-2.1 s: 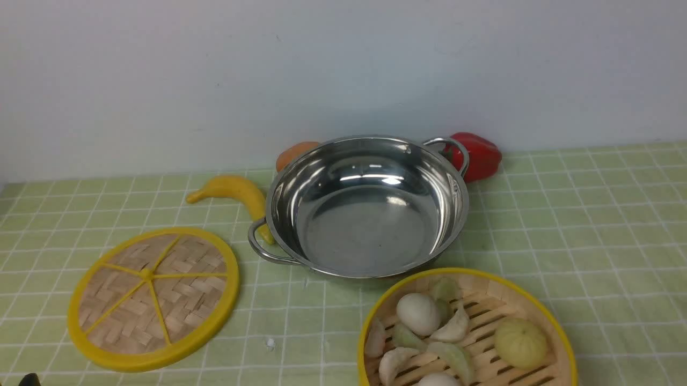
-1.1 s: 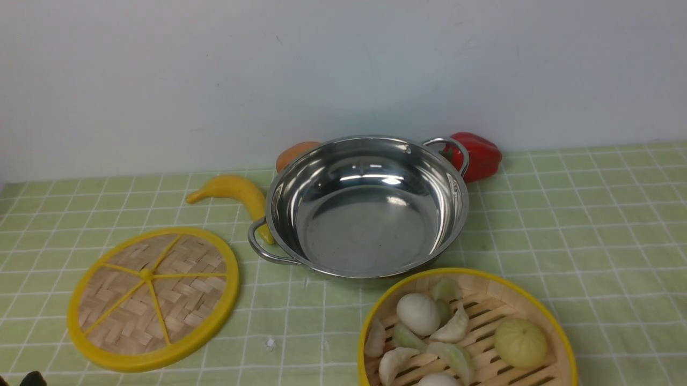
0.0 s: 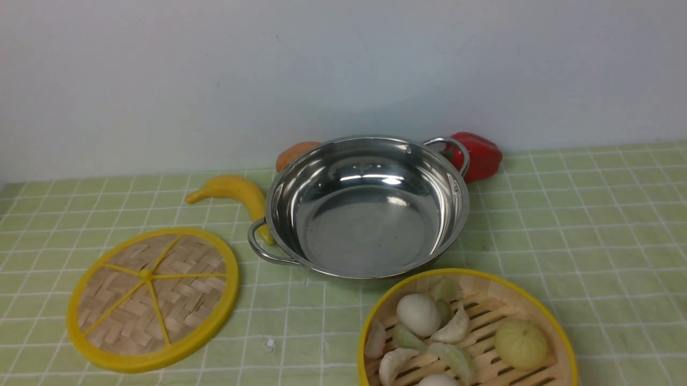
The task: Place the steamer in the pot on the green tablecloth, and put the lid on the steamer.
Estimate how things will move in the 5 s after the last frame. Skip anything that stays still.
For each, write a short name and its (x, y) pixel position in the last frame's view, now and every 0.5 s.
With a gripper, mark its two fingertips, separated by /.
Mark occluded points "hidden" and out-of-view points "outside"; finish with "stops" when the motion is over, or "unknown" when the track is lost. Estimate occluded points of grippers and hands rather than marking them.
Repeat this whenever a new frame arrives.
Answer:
bamboo steamer with food: (468, 350) (468, 350) (468, 350) (468, 350) (468, 350) (469, 350) (470, 350) (481, 351) (459, 314) (408, 250) (357, 187)
robot's left gripper: outside (30, 266)/(53, 253) outside outside outside/(125, 382) stops
robot's right gripper: outside outside (586, 333)/(608, 337) (602, 343)/(628, 343) (578, 349)/(602, 348) (565, 348)/(588, 347) (559, 354)/(582, 353) (567, 365)/(573, 364) (573, 270)/(579, 268) (475, 140)/(480, 139) (425, 159)/(430, 158)

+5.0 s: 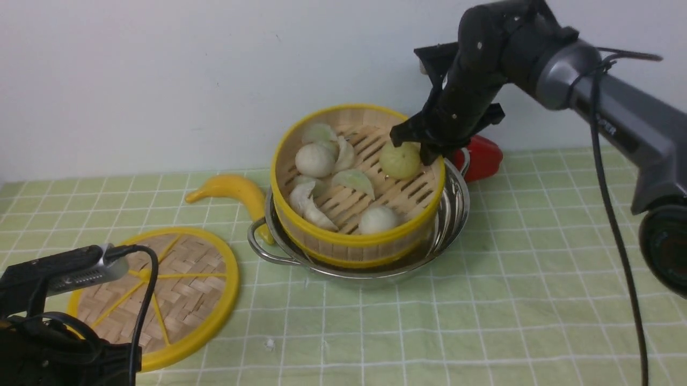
bamboo steamer with food: (357, 187) (367, 206) stops
yellow-rimmed woven lid: (153, 298) (153, 298) (153, 298) (153, 298) (153, 298) (154, 299) (150, 298) (139, 292) (164, 228) (262, 189) (352, 185)
robot's left gripper: outside/(125, 382) outside/(125, 382) (94, 327)/(118, 322) (68, 241)/(94, 237) (121, 251)/(143, 246) (139, 271)/(157, 267) (146, 276)/(157, 273) (129, 263)/(141, 261) (108, 204)/(120, 203) (294, 132)/(305, 135) (349, 154)/(360, 157)
robot's right gripper: (425, 159)/(430, 158) (430, 185)/(435, 185) (412, 176)/(443, 171) (458, 91)/(500, 81) (618, 227)/(677, 212) outside outside stops

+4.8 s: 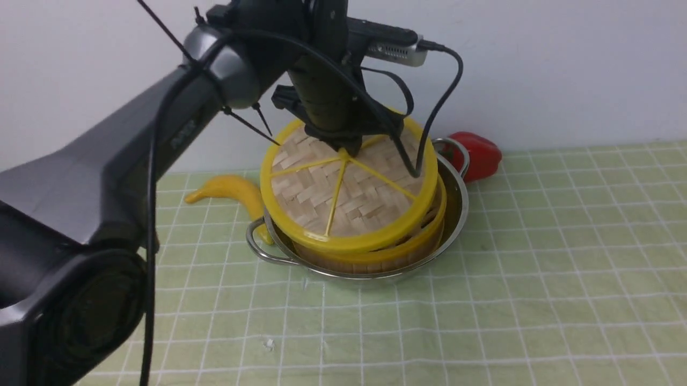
yellow-rimmed woven lid: (349, 180) (357, 193) (363, 200) (363, 197) (364, 199) stops
robot's left gripper: (343, 143)/(353, 146) (357, 152)/(367, 155) (359, 162)/(369, 165) (360, 160)/(369, 163) (362, 164)/(371, 167) (366, 164)/(375, 167) stops

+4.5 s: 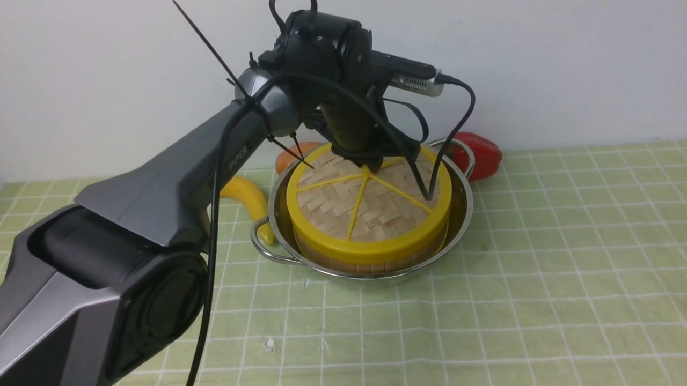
robot's left gripper: (367, 161)/(376, 164) (368, 164)/(377, 167) (361, 164)/(382, 171) (328, 108)/(374, 126) outside (52, 28)/(52, 28) (67, 363)/(67, 363) outside outside outside outside

